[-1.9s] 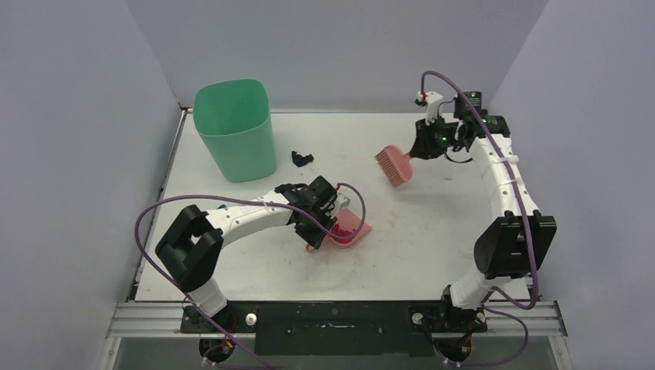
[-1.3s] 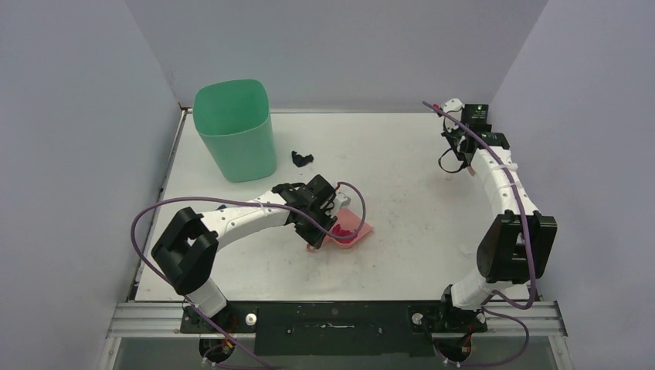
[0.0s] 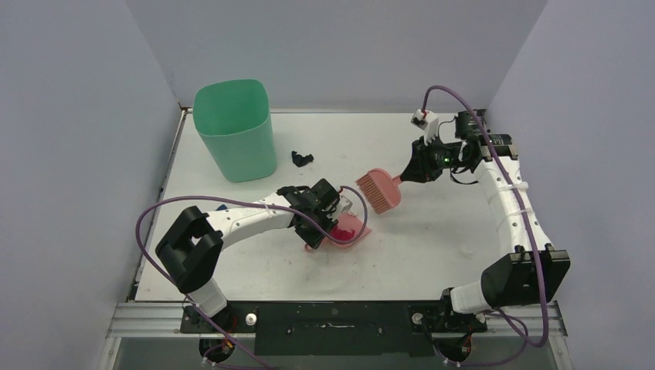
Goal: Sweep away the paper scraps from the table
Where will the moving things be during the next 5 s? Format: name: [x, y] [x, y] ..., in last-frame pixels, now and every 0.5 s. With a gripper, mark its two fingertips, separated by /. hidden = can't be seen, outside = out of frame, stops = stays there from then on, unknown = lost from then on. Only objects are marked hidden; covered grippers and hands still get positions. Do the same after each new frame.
pink dustpan: [342, 232] [343, 233] [345, 230] [328, 243] [336, 235] [328, 230] [302, 235] [291, 234] [298, 230] [310, 224] [309, 193]
pink hand brush: [382, 189] [385, 183] [366, 193] [371, 185] [352, 206] [362, 165] hidden hidden [319, 201] [363, 175] [381, 190]
magenta paper scrap: [342, 234] [345, 234] [346, 232] [330, 245] [337, 241] [330, 231] [306, 233] [297, 232] [303, 230] [314, 225] [317, 194]
robot's left gripper: [311, 241]/[317, 247] [310, 247]/[318, 257] [310, 244]/[316, 250] [293, 255]/[299, 262] [301, 254]/[307, 260] [297, 253]/[304, 258] [278, 257]/[286, 260] [269, 263]/[278, 266] [275, 265]/[283, 267] [286, 254]/[295, 257] [289, 232]/[297, 235]
robot's right gripper: [401, 178]/[403, 176] [396, 172]/[399, 171] [375, 183]/[377, 181] [378, 176]/[381, 173] [362, 195]/[364, 193] [375, 153]/[378, 151] [338, 125]/[340, 122] [319, 147]/[319, 143] [317, 200]/[316, 196] [370, 170]/[371, 166] [404, 187]/[407, 185]

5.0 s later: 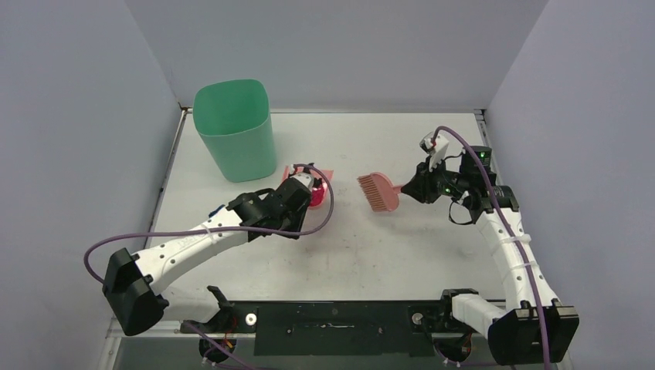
pink dustpan: [309, 190] [284, 136] [265, 100] [241, 77] [229, 82] [232, 96] [233, 135] [210, 149] [191, 162] stops
pink hand brush: [383, 191] [370, 202] [369, 206] [370, 208] [370, 207] [368, 206] [343, 196] [283, 193] [229, 196] [216, 240] [268, 270]
black paper scrap: [305, 169] [281, 126] [255, 97] [230, 84] hidden hidden hidden hidden hidden hidden hidden
magenta paper scrap: [317, 191] [286, 142] [263, 108] [241, 87] hidden hidden hidden hidden hidden hidden hidden
robot's left gripper: [289, 227]/[298, 230] [273, 181]/[283, 182] [270, 145]/[278, 142] [254, 118]/[255, 111] [252, 111]/[248, 104] [255, 138]/[256, 132] [244, 191]/[251, 189] [226, 218]/[234, 214] [220, 207]/[227, 203] [218, 209]/[226, 205] [220, 212]/[228, 209]
robot's right gripper: [402, 188]/[405, 186] [393, 198]/[394, 196] [392, 201]/[394, 199] [393, 202]/[395, 200] [394, 202]/[395, 200] [394, 202]/[395, 200] [373, 178]/[375, 175] [301, 218]/[299, 215] [234, 203]/[232, 200] [225, 238]/[222, 236] [286, 274]/[281, 272]

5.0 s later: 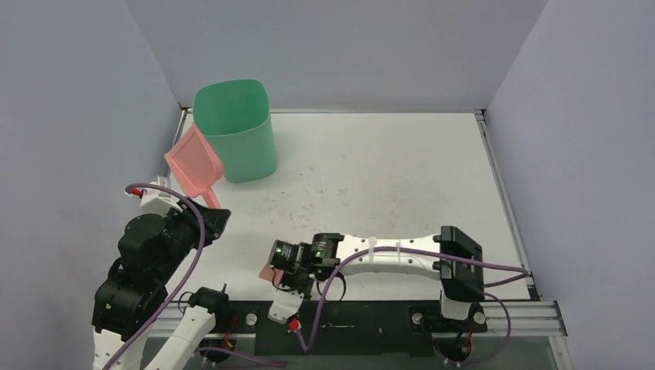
pink dustpan: [194, 166] [222, 161] [263, 211] [287, 266] [306, 274] [329, 260] [337, 242] [336, 238] [337, 238] [341, 237] [346, 236]
pink hand brush: [273, 273] hidden [365, 186] [368, 182] [368, 188] [344, 205] [356, 183] [400, 162] [405, 165] [368, 186] [345, 211]
blue paper scrap: hidden [326, 245] [326, 245] [326, 245] [327, 246] hidden hidden hidden [349, 226] [352, 224] hidden
robot's left gripper: [221, 212]/[229, 209] [232, 211]/[241, 209] [258, 264]/[267, 266] [257, 299]/[265, 304] [271, 289]/[278, 295] [295, 279]/[302, 285] [308, 256]/[321, 268] [301, 260]/[315, 273] [309, 265]/[316, 271] [319, 261]/[325, 266] [320, 265]/[325, 271]
robot's right gripper: [296, 270]/[292, 268] [336, 217]/[334, 213] [378, 171]/[380, 168] [378, 173]/[380, 171] [375, 176]/[378, 174] [345, 207]/[347, 205] [376, 169]/[378, 168] [415, 164]/[418, 163] [426, 157]/[429, 155] [378, 183]/[381, 180] [362, 205]/[364, 203]

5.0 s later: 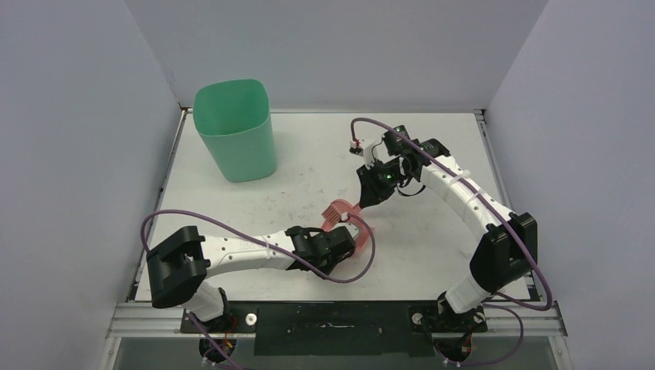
pink dustpan: [346, 236] [346, 233] [339, 217] [319, 172] [295, 119] [270, 90] [253, 81] [250, 84] [264, 73] [311, 96] [334, 172]
pink hand brush: [343, 213] [369, 185] [396, 179] [403, 194] [391, 209] stops
blue paper scrap: hidden hidden [344, 225] [320, 179] [293, 127] [267, 103] [246, 100] [245, 110] hidden hidden hidden
robot's left gripper: [320, 265]/[326, 270] [322, 263]/[328, 268] [320, 253]/[326, 257] [300, 204]/[307, 207] [281, 162]/[289, 164] [262, 134]/[270, 132] [260, 117]/[263, 111] [257, 114]/[257, 107] [259, 112]/[258, 106] [304, 137]/[309, 135] [310, 204]/[316, 206]
robot's right gripper: [361, 205]/[364, 203] [388, 169]/[390, 168] [426, 170]/[429, 170] [418, 198]/[421, 198] [412, 206]/[415, 206] [409, 212]/[411, 212] stops

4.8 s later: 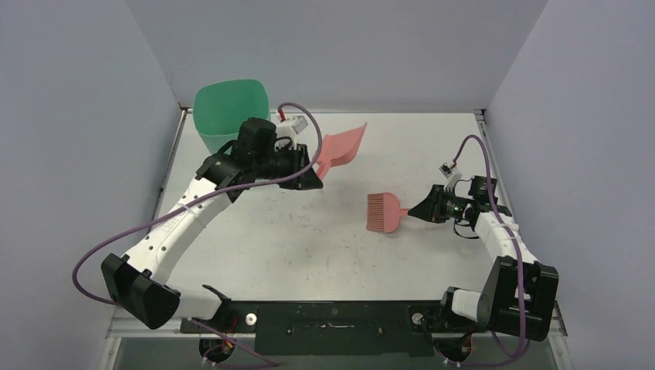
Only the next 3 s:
pink dustpan: [339, 149] [323, 221] [330, 226] stops
pink hand brush: [388, 212] [393, 210] [431, 181] [433, 203] [408, 217] [409, 227] [409, 227]
robot's left gripper: [316, 184]/[322, 184] [298, 244]/[305, 246] [305, 249]/[311, 253] [309, 246]/[317, 251] [298, 231]/[312, 238] [269, 212]/[296, 224] [254, 202]/[286, 210]
robot's right gripper: [410, 212]/[412, 211] [414, 209]/[416, 209] [443, 186]/[447, 184] [443, 207]/[446, 204] [401, 237]/[411, 216] [395, 210]/[416, 191] [427, 187]/[456, 189]

